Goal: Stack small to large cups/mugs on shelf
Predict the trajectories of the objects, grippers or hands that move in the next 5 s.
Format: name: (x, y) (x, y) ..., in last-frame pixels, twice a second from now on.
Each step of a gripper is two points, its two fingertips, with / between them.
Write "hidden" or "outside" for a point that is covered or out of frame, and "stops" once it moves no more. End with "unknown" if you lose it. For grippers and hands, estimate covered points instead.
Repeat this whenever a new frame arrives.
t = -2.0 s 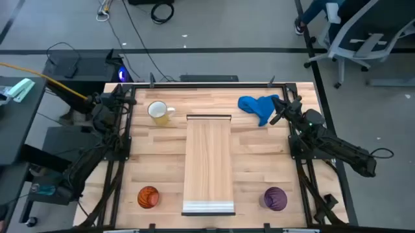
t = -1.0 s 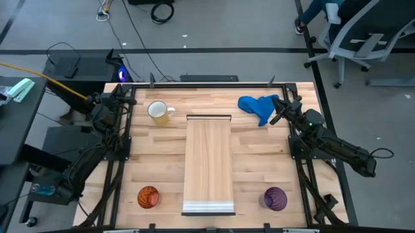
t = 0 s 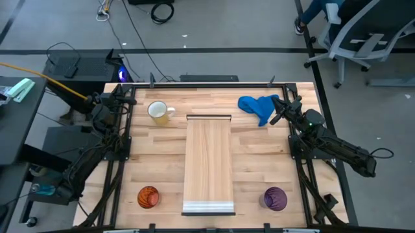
robot's left gripper: (120, 84)/(121, 84) (120, 84)/(121, 84) (120, 84)/(121, 84) (120, 84)/(121, 84) (120, 84)/(121, 84) (125, 83)/(126, 83) (125, 80)/(125, 80) (125, 77)/(126, 78) (126, 79)/(127, 79) (128, 90)/(131, 91) (137, 97)/(141, 99)

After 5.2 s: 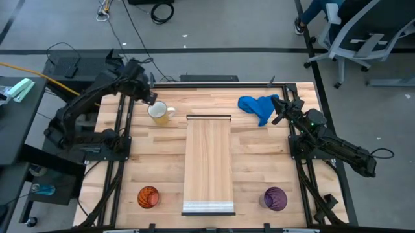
yellow mug with white handle: (160, 113) (160, 113) (160, 113) (160, 113) (159, 114) (157, 117) (155, 130) (158, 148) (162, 156) (164, 159) (164, 159)
robot's left gripper: (147, 98)/(152, 100) (147, 103)/(152, 105) (145, 100)/(151, 103) (148, 105)/(154, 108) (150, 107)/(154, 109) (149, 109)/(149, 109) (144, 123)/(144, 123) (150, 142)/(151, 142) (157, 150)/(157, 150) (157, 152)/(158, 153) (157, 152)/(158, 153)

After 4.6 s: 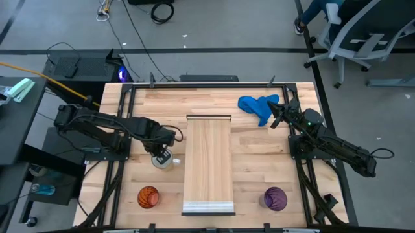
robot's left gripper: (157, 152)/(158, 153) (157, 152)/(158, 154) (156, 150)/(159, 153) (147, 130)/(151, 134) (132, 92)/(137, 94) (143, 85)/(145, 85) (146, 91)/(147, 91) (150, 91)/(151, 91) (150, 96)/(151, 96) stops
robot's right gripper: (267, 102)/(267, 102) (267, 102)/(267, 102) (267, 102)/(267, 102) (267, 102)/(267, 102) (267, 102)/(267, 102) (268, 101)/(268, 101) (272, 103)/(273, 103) (286, 101)/(286, 101) (289, 117)/(289, 117) (271, 138)/(271, 138) (280, 169)/(280, 169)

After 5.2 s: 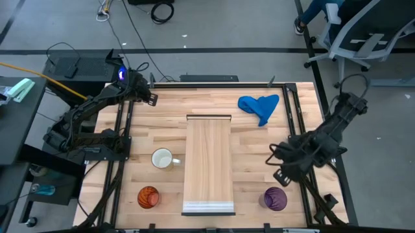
purple plastic cup: (274, 199) (274, 199) (274, 199) (273, 198) (272, 198) (271, 197) (269, 194) (268, 188) (248, 179) (230, 173) (224, 180)
robot's right gripper: (284, 175)/(284, 175) (289, 194)/(290, 193) (282, 194)/(286, 193) (282, 192)/(287, 190) (282, 195)/(287, 193) (282, 194)/(285, 193) (279, 192)/(279, 191) (279, 180)/(279, 180) (266, 167)/(266, 167) (245, 157)/(245, 157) (236, 167)/(236, 167)

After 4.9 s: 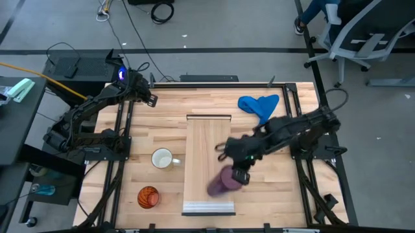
robot's right gripper: (234, 169)/(235, 169) (229, 166)/(230, 166) (230, 169)/(230, 169) (230, 177)/(230, 177) (228, 172)/(228, 172) (227, 173)/(227, 171) (222, 176)/(223, 173) (219, 176)/(220, 171) (243, 151)/(244, 149) (262, 176)/(263, 176) (243, 182)/(243, 182)

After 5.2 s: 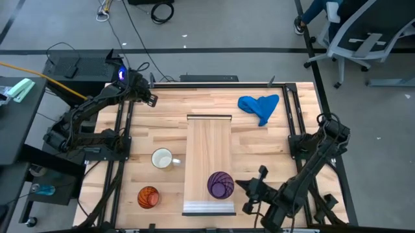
purple plastic cup: (220, 185) (219, 186) (214, 188) (213, 188) (208, 188) stops
robot's left gripper: (150, 95)/(151, 96) (150, 96)/(151, 96) (150, 96)/(150, 96) (150, 96)/(151, 96) (150, 96)/(151, 96) (150, 96)/(150, 96) (150, 95)/(151, 96) (150, 95)/(151, 95) (152, 104)/(152, 104) (144, 110)/(145, 110) (133, 123)/(134, 123)
robot's right gripper: (236, 181)/(236, 181) (226, 186)/(226, 186) (222, 185)/(222, 185) (226, 193)/(226, 193) (219, 192)/(219, 192) (232, 187)/(232, 187) (253, 138)/(253, 138) (260, 114)/(260, 114) (263, 114)/(263, 113) (263, 118)/(263, 118) (264, 136)/(264, 136)

